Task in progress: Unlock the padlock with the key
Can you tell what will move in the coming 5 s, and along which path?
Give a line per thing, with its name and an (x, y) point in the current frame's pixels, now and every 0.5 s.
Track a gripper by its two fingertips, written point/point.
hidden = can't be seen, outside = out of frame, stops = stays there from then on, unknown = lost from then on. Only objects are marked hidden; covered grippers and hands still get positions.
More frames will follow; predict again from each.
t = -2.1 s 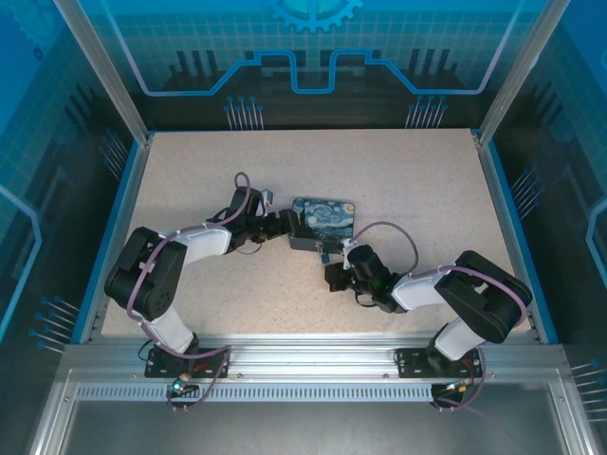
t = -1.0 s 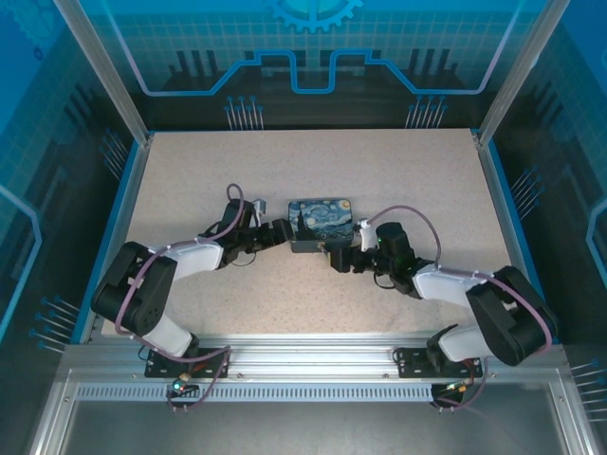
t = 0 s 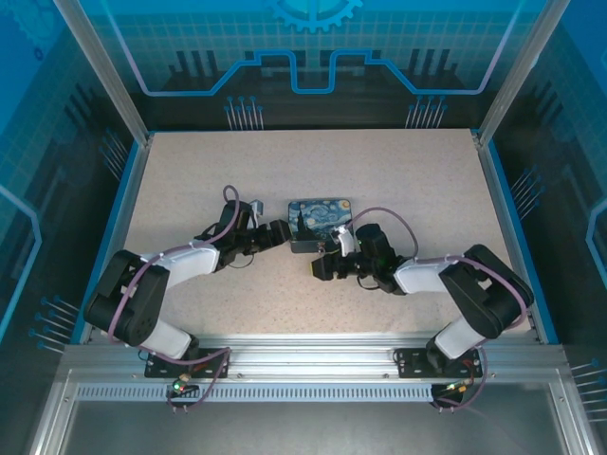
robot's right gripper: (310, 266)/(322, 260) (317, 256)/(330, 251) (312, 252)/(325, 248) (316, 250)/(330, 247) (312, 249)/(324, 245) (315, 247)/(325, 244) (316, 248)/(328, 244) (313, 245)/(323, 242) (315, 246)/(322, 244) (319, 246)/(320, 246) (318, 247)/(325, 245)

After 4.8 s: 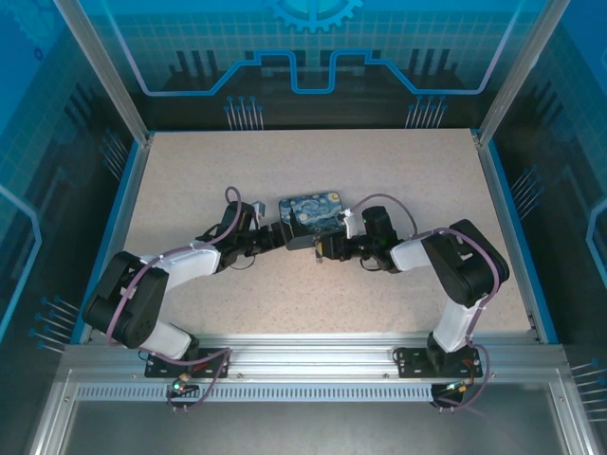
small blue padlock: (319, 251) (319, 248) (319, 244) (319, 243) (318, 242) (316, 240) (315, 240) (314, 237) stops
small silver key: (320, 260) (318, 256) (316, 251) (316, 249) (315, 248) (314, 247) (312, 247) (311, 245) stops
robot's left gripper: (270, 242)/(290, 234) (269, 242)/(289, 235) (274, 214)/(297, 208) (274, 222)/(298, 217) stops
robot's right gripper: (318, 247)/(323, 246) (317, 246)/(324, 244) (322, 233)/(330, 231) (322, 238)/(330, 236) (312, 238)/(321, 235) (315, 240)/(321, 238) (317, 239)/(321, 238) (317, 237)/(321, 237) (317, 233)/(321, 233) (319, 230)/(327, 229) (315, 226)/(322, 226)

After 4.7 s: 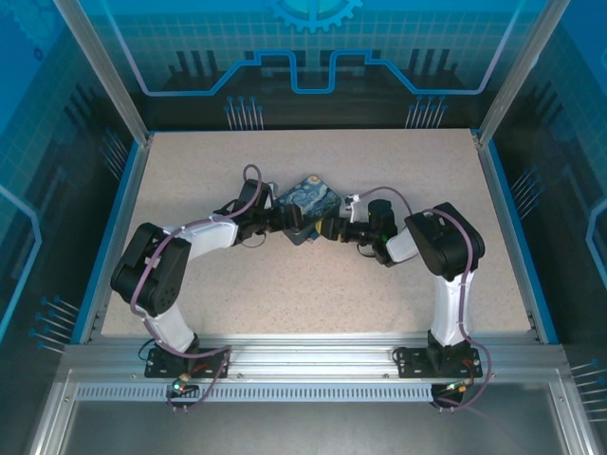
small blue padlock: (315, 233) (315, 233) (315, 233) (317, 232) (319, 231) (321, 230) (332, 229) (343, 243) (345, 283) (340, 280) (340, 280)
small silver key: (310, 240) (310, 240) (310, 240) (312, 239) (314, 237) (316, 236) (328, 235) (341, 251) (348, 293) (342, 289) (342, 289)
robot's left gripper: (275, 222)/(298, 217) (275, 222)/(298, 217) (275, 222)/(298, 217) (275, 222)/(298, 217) (275, 222)/(297, 217) (275, 223)/(297, 218) (273, 224)/(297, 219) (250, 211)/(278, 206) (238, 220)/(268, 214) (233, 220)/(263, 215) (199, 219)/(234, 215)
robot's right gripper: (317, 226)/(324, 225) (313, 228)/(320, 228) (315, 229)/(319, 229) (317, 229)/(319, 229) (320, 229)/(320, 229) (326, 225)/(326, 225) (340, 221)/(340, 221) (349, 237)/(349, 236) (349, 276)/(349, 276) (346, 260)/(359, 255) (393, 230)/(427, 227)

